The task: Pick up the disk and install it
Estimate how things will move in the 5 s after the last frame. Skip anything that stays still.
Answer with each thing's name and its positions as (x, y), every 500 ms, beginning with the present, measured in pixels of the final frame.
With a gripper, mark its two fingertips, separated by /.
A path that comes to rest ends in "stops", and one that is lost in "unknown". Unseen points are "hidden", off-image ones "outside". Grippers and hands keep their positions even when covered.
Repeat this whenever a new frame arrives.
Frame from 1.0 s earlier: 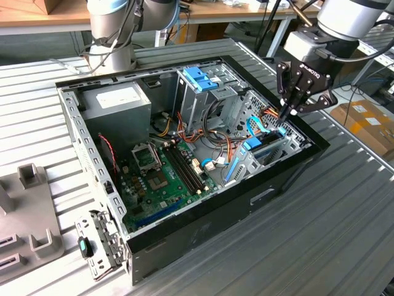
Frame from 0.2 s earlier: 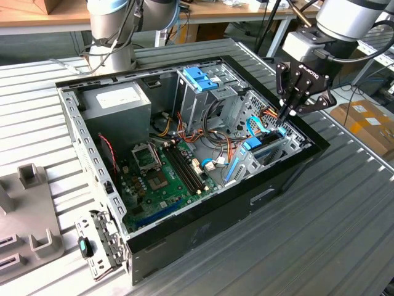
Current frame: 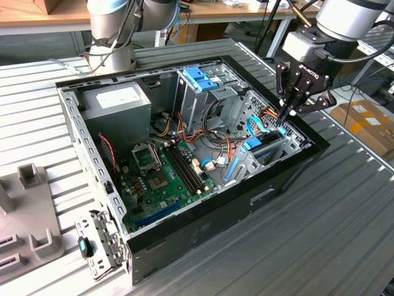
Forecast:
multicolored SATA power cable: (268, 116) (267, 117) (265, 118) (265, 118) (264, 120) stops
gripper: (283, 117)/(285, 119) (279, 118)/(281, 120) (278, 118)/(280, 121) (277, 120)/(279, 122) (278, 120)/(280, 123) (276, 123)/(278, 125) (276, 124)/(278, 126) stops

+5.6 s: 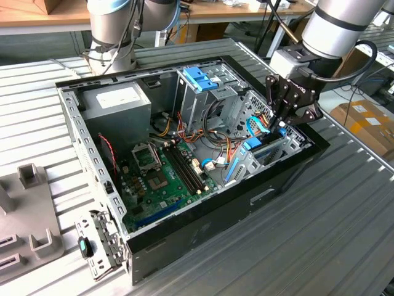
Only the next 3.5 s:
gripper: (273, 127)/(276, 129) (273, 127)/(275, 129) (273, 128)/(275, 130) (272, 129)/(274, 131) (272, 129)/(274, 131) (270, 127)/(276, 133) (273, 122)/(279, 128) (275, 117)/(282, 124)

